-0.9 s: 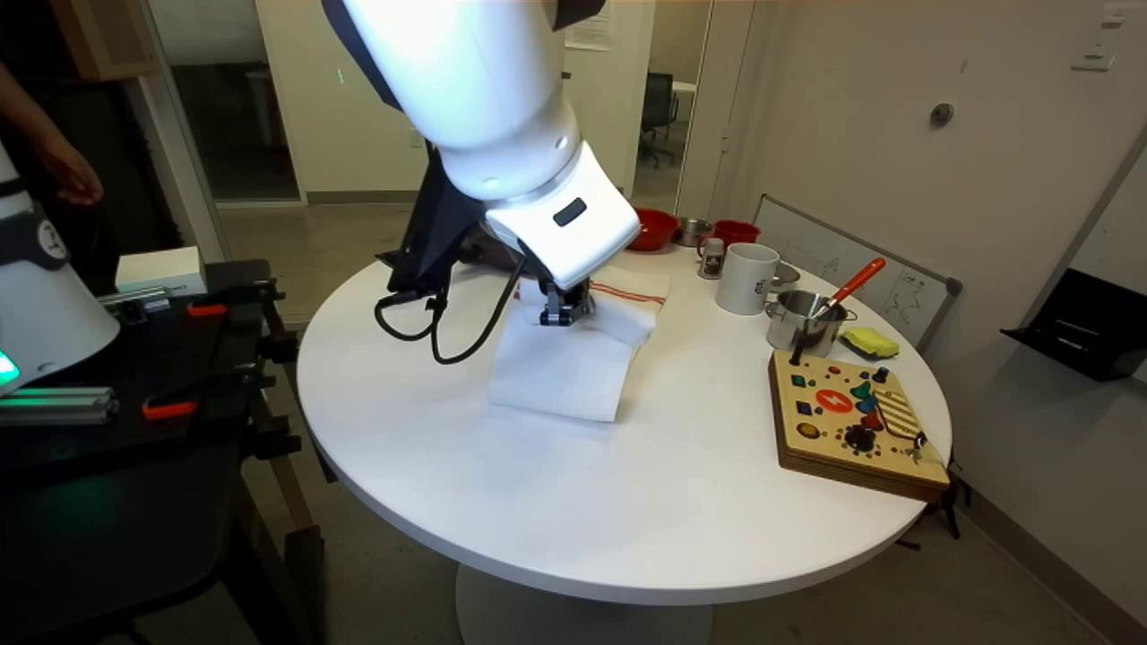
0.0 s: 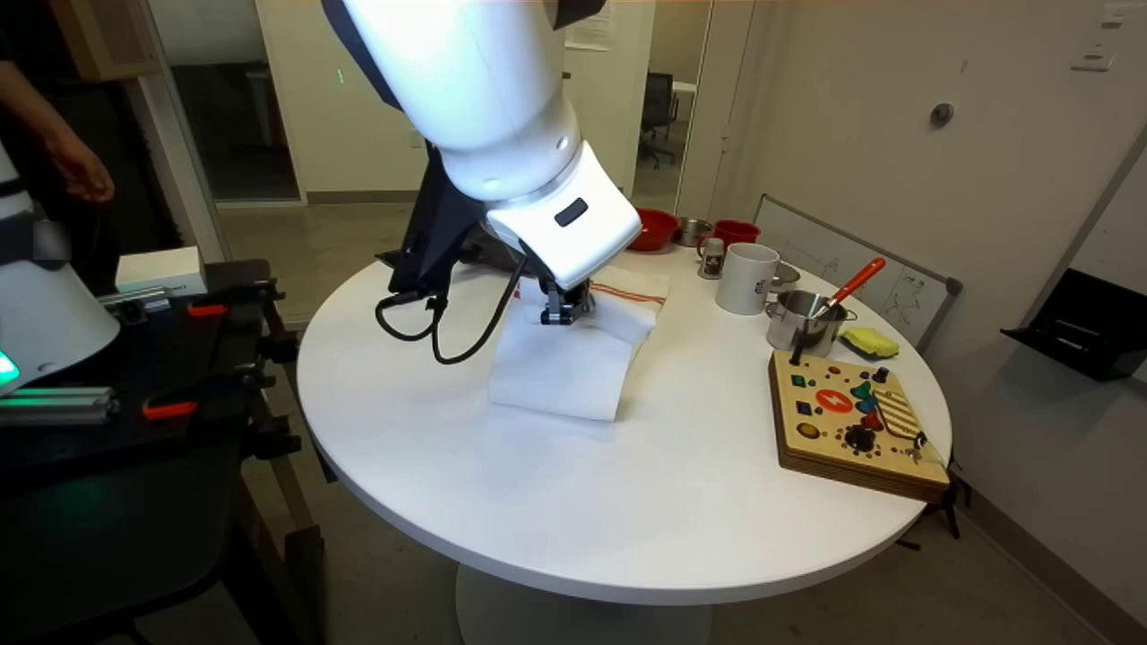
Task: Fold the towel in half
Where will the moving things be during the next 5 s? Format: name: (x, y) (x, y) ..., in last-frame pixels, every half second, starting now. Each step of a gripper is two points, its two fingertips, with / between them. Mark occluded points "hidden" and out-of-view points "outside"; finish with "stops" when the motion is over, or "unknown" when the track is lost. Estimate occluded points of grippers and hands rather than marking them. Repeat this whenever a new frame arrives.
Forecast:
white towel: (572, 351) (574, 345) (578, 323) (582, 311) (590, 308) (597, 306) stops
gripper: (582, 311)/(582, 309) (582, 308)/(582, 307) (596, 260)/(596, 259) (598, 253)/(599, 252) (609, 253)/(609, 252) (624, 252)/(624, 250) (625, 243)/(625, 242) (626, 246)/(626, 245) (634, 251)/(634, 251) (649, 258)/(651, 238) (663, 240)/(663, 198)

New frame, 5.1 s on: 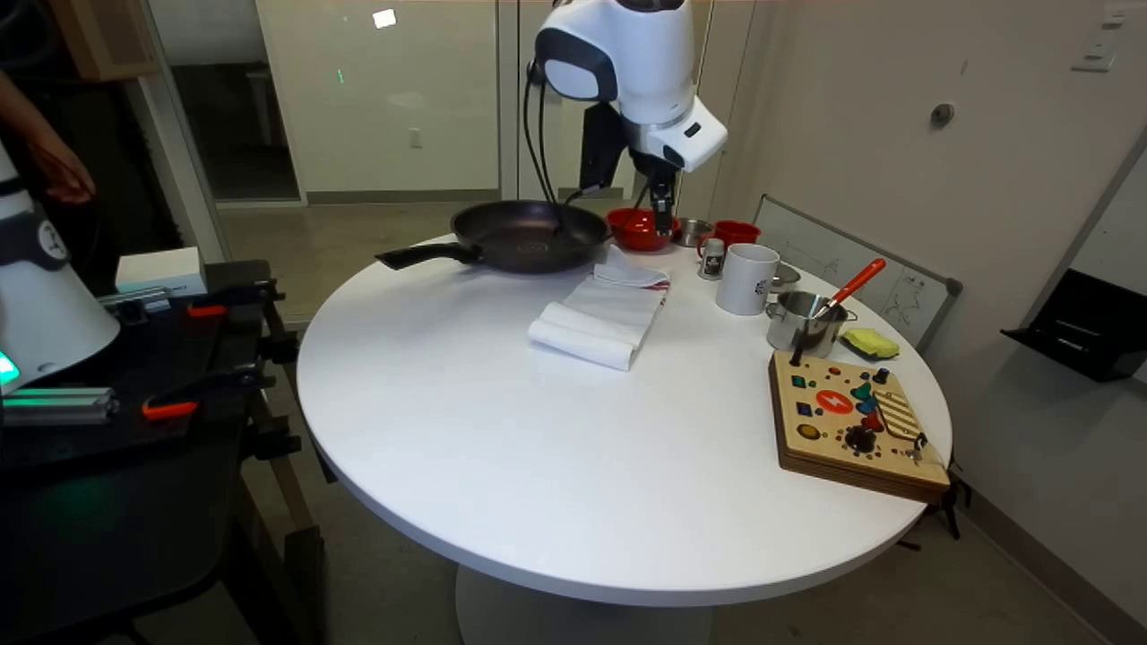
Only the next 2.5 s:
gripper: (663, 234)/(662, 191) (629, 218)/(629, 165) (617, 228)/(619, 169) (608, 278)/(592, 227) (628, 288)/(593, 254) (604, 283)/(561, 252)

